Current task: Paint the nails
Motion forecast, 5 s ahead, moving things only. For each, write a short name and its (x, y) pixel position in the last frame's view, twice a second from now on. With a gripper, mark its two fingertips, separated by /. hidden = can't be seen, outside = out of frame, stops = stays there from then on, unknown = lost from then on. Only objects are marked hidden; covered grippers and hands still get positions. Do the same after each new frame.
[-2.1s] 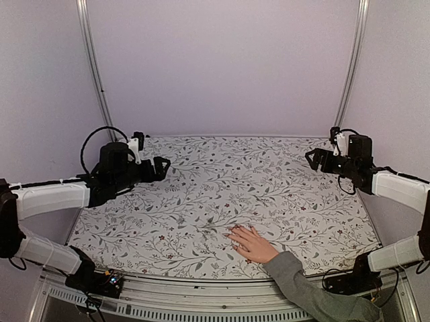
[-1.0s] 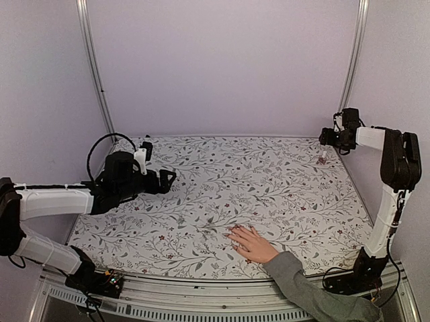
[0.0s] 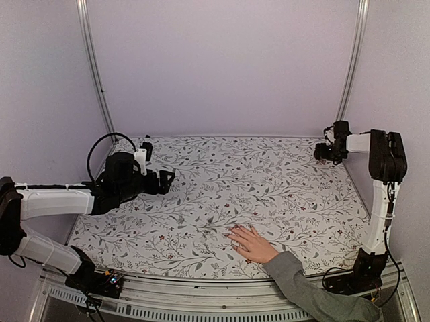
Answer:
pink nail polish bottle with white cap: (322, 158) (322, 158) (322, 158) (322, 158) hidden hidden hidden hidden hidden hidden (200, 246)
robot's left gripper: (152, 172)/(174, 176) (152, 172)/(174, 176) (151, 174)/(173, 178) (150, 174)/(173, 178) (149, 175)/(171, 179) (139, 162)/(160, 162) (128, 176)/(149, 174) (125, 189)/(146, 186) (131, 196)/(153, 195) (135, 197)/(158, 198) (143, 193)/(166, 199)
robot's right gripper: (315, 154)/(329, 155) (316, 154)/(325, 154) (317, 156)/(324, 156) (317, 157)/(322, 157) (312, 157)/(315, 157) (261, 139)/(265, 137) (199, 196)/(202, 193) (196, 239)/(198, 235) (195, 250)/(197, 246) (194, 254)/(199, 244) (196, 257)/(206, 233)

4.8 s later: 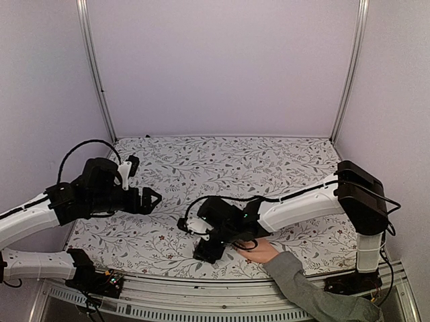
pink nail polish bottle with white cap: (200, 246) (200, 246) (200, 247) (200, 247) (200, 247) (200, 246) (203, 236) (214, 213) (220, 215) (225, 214) (225, 215)
robot's left gripper: (139, 195)/(161, 199) (166, 199)/(186, 214) (198, 227)/(208, 246) (200, 236)/(207, 247) (199, 239)/(204, 247) (199, 241)/(202, 245) (201, 227)/(203, 230) (210, 208)/(212, 211) (217, 210)/(219, 212) (220, 210)/(223, 212) (220, 210)/(223, 213)
robot's right gripper: (195, 257)/(203, 240) (213, 249)/(222, 223) (241, 236)/(249, 213) (249, 235)/(256, 214) (250, 234)/(257, 213) (249, 235)/(256, 214) (243, 226)/(252, 205) (232, 225)/(240, 200) (226, 229)/(232, 207) (220, 224)/(223, 213) (219, 223)/(222, 214)

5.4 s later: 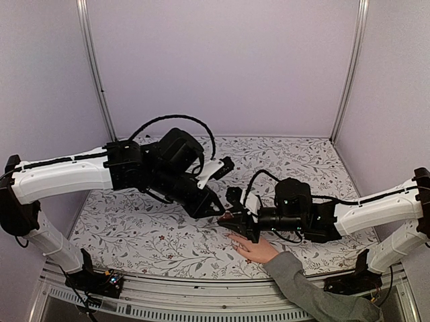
pink nail polish bottle with white cap: (225, 215) (224, 225) (224, 235) (226, 239) (226, 235) (228, 206) (230, 182) (231, 179) (225, 202) (224, 210) (224, 213)
robot's left gripper: (220, 211)/(223, 213) (208, 208)/(213, 221) (215, 211)/(212, 231) (225, 230)/(221, 243) (225, 230)/(223, 236) (224, 201)/(225, 206) (227, 176)/(230, 179) (225, 171)/(230, 174) (216, 175)/(219, 194) (228, 204)/(225, 222) (228, 214)/(227, 220)
robot's right gripper: (219, 221)/(221, 215) (220, 233)/(220, 226) (222, 248)/(219, 241) (223, 252)/(219, 246) (222, 246)/(219, 240) (220, 217)/(220, 210) (222, 190)/(224, 185) (221, 185)/(225, 181) (217, 212)/(218, 206) (221, 231)/(218, 225) (222, 234)/(218, 228)

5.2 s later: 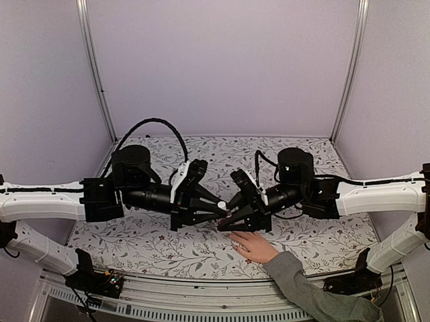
pink nail polish bottle with white cap: (224, 215) (223, 188) (221, 173) (221, 176) (221, 190) (222, 205) (223, 217) (224, 228) (223, 224) (220, 206) (218, 183)
robot's left gripper: (226, 206)/(226, 212) (221, 180)/(223, 183) (217, 164)/(220, 167) (206, 158)/(219, 166) (197, 157)/(209, 171) (207, 175)/(210, 198) (215, 189)/(211, 215) (226, 211)/(219, 230) (223, 218)/(221, 223) (220, 194)/(220, 198) (217, 173)/(219, 176)
robot's right gripper: (218, 226)/(216, 220) (215, 196)/(217, 190) (213, 179)/(216, 175) (213, 183)/(215, 179) (213, 198)/(214, 193) (217, 217)/(215, 211) (221, 231)/(218, 225) (221, 242)/(217, 236) (219, 240)/(216, 234) (213, 215)/(213, 209) (212, 192)/(214, 187)

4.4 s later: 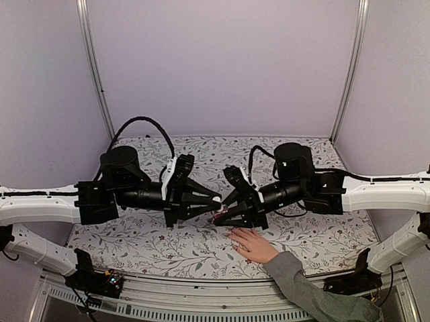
pink nail polish bottle with white cap: (220, 211) (218, 186) (215, 174) (214, 181) (215, 200) (218, 217) (218, 222) (219, 224) (218, 208) (216, 184) (216, 173)
robot's left gripper: (221, 199)/(220, 204) (218, 177)/(220, 180) (211, 165)/(215, 167) (206, 163)/(214, 168) (192, 165)/(196, 181) (212, 198)/(207, 217) (221, 213)/(216, 225) (220, 218)/(218, 222) (218, 193)/(219, 197) (214, 170)/(217, 172) (212, 160)/(215, 161)
robot's right gripper: (214, 221)/(213, 215) (213, 196)/(215, 191) (208, 182)/(211, 178) (206, 185)/(209, 181) (209, 210)/(209, 204) (215, 233)/(212, 227) (215, 239)/(211, 233) (216, 240)/(212, 234) (212, 218)/(210, 212) (211, 189)/(213, 184) (211, 178)/(214, 174)

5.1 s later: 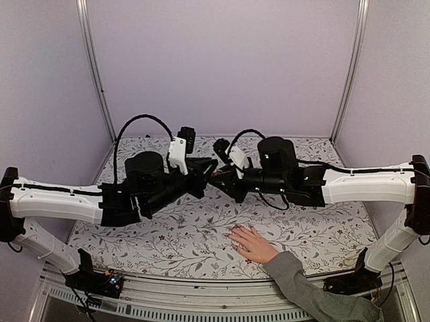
pink nail polish bottle with white cap: (216, 172) (217, 186) (216, 212) (218, 219) (218, 218) (218, 194) (220, 179) (217, 177) (215, 187) (217, 206) (219, 217)
robot's left gripper: (211, 160)/(215, 161) (183, 147)/(197, 159) (205, 187)/(202, 210) (222, 207)/(216, 223) (221, 213)/(219, 219) (219, 186)/(220, 191) (219, 170)/(222, 173) (213, 169)/(217, 170) (192, 159)/(203, 172) (204, 193)/(202, 212) (218, 210)/(213, 225)
robot's right gripper: (211, 179)/(214, 174) (212, 195)/(214, 190) (214, 225)/(212, 219) (216, 234)/(213, 228) (217, 235)/(213, 229) (212, 205)/(212, 199) (216, 187)/(219, 182) (213, 184)/(217, 180) (211, 194)/(214, 189) (215, 222)/(213, 216) (216, 234)/(213, 229)

